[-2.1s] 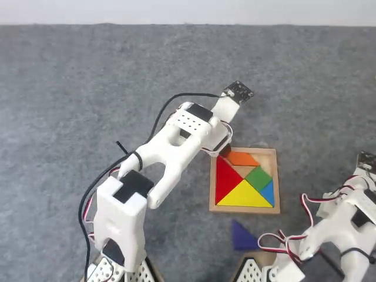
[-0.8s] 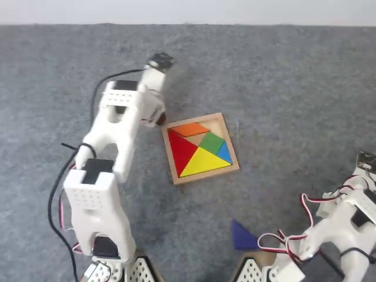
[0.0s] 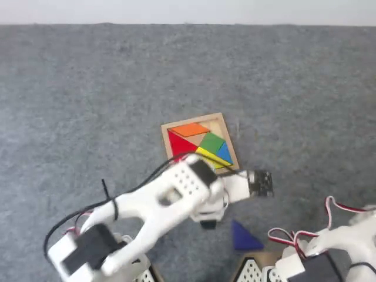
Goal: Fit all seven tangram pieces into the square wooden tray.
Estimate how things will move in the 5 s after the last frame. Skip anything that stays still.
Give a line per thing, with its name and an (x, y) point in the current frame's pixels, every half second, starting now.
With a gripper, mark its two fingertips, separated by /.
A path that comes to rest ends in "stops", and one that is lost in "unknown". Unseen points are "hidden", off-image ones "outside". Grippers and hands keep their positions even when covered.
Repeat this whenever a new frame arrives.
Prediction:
purple triangle piece: (244, 238) (244, 238) (244, 238) (245, 238) (245, 238) (246, 239) (246, 239) (246, 239) (247, 235) (249, 230) (249, 226)
left gripper: (206, 203)/(207, 228) (221, 217)/(223, 247) (230, 218)/(235, 245) (235, 220)/(240, 246) (238, 226)/(241, 253) (241, 224)/(246, 249) (241, 219)/(245, 240) (239, 221)/(241, 243) (240, 219)/(243, 241) (243, 213)/(247, 234) (244, 217)/(248, 240)

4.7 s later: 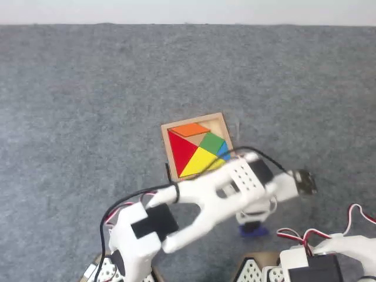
purple triangle piece: (250, 227) (249, 221) (247, 200) (241, 180) (238, 175) (238, 175) (238, 175) (238, 175) (238, 175) (238, 175) (243, 174)
left gripper: (244, 211)/(248, 231) (244, 214)/(248, 238) (242, 191)/(248, 211) (247, 168)/(257, 186) (225, 106)/(243, 115) (184, 116)/(205, 119) (140, 145)/(163, 146) (105, 168)/(129, 167) stops

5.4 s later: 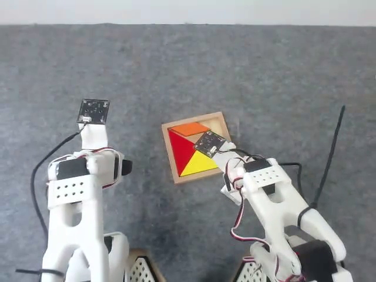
purple triangle piece: (244, 173) (245, 172) (246, 170) (245, 166) (244, 160) (243, 154) (243, 151) (243, 149) (235, 142) (232, 143) (232, 144)
right gripper: (239, 184)/(245, 179) (251, 176)/(258, 171) (264, 168)/(271, 163) (264, 164)/(271, 159) (257, 161)/(264, 157) (249, 159)/(256, 154) (254, 154)/(260, 150) (266, 148)/(273, 145) (246, 147)/(252, 143) (232, 146)/(238, 141) (237, 149)/(244, 145)

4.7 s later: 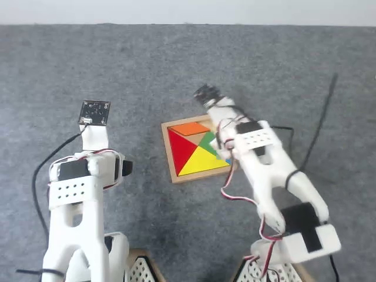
purple triangle piece: (231, 144) (232, 145) (231, 142) (230, 137) (229, 135) (227, 131) (225, 127) (226, 124) (227, 121) (224, 120) (222, 119)
right gripper: (225, 145)/(231, 140) (245, 152)/(252, 148) (247, 153)/(253, 149) (242, 142)/(249, 137) (245, 137)/(252, 133) (238, 137)/(245, 132) (233, 135)/(239, 130) (236, 127)/(242, 125) (239, 119)/(246, 119) (246, 115)/(253, 116) (253, 111)/(260, 113)

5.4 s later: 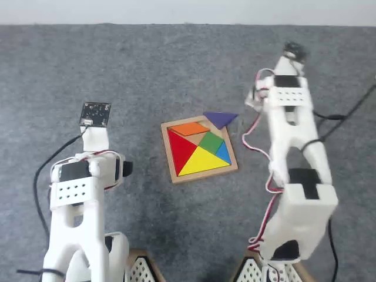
square wooden tangram tray: (199, 147) (199, 147) (199, 147) (199, 147) (199, 147) (199, 147) (199, 147) (199, 147) (199, 149) (196, 153) (187, 162)
purple triangle piece: (220, 119) (220, 119) (220, 119) (220, 119) (220, 119) (220, 119) (220, 119) (220, 119) (217, 126) (211, 132) (195, 135)
left gripper: (108, 170)/(132, 169) (130, 124)/(158, 125) (191, 104)/(221, 109) (209, 100)/(239, 103) (200, 109)/(227, 110) (194, 112)/(220, 114) (195, 109)/(221, 111) (201, 105)/(229, 106) (201, 114)/(225, 119) (197, 121)/(219, 128) (185, 121)/(203, 130)
right gripper: (259, 108)/(266, 111) (297, 141)/(303, 145) (297, 142)/(303, 145) (296, 142)/(303, 146) (295, 143)/(302, 146) stops

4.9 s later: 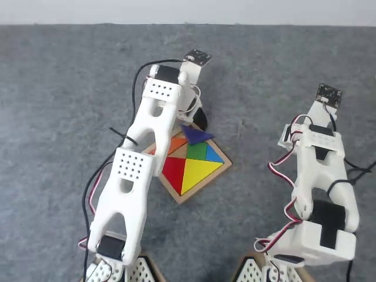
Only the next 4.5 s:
purple triangle piece: (195, 135) (194, 136) (192, 139) (191, 143) (189, 142) (187, 139) (186, 145) (185, 149) (182, 149) (178, 149)
left gripper: (185, 120)/(204, 129) (183, 123)/(200, 133) (180, 125)/(196, 136) (184, 132)/(200, 143) (188, 137)/(206, 149) (180, 135)/(196, 146) (183, 140)/(200, 147) (186, 139)/(204, 144) (196, 147)/(213, 153) (199, 150)/(215, 158)

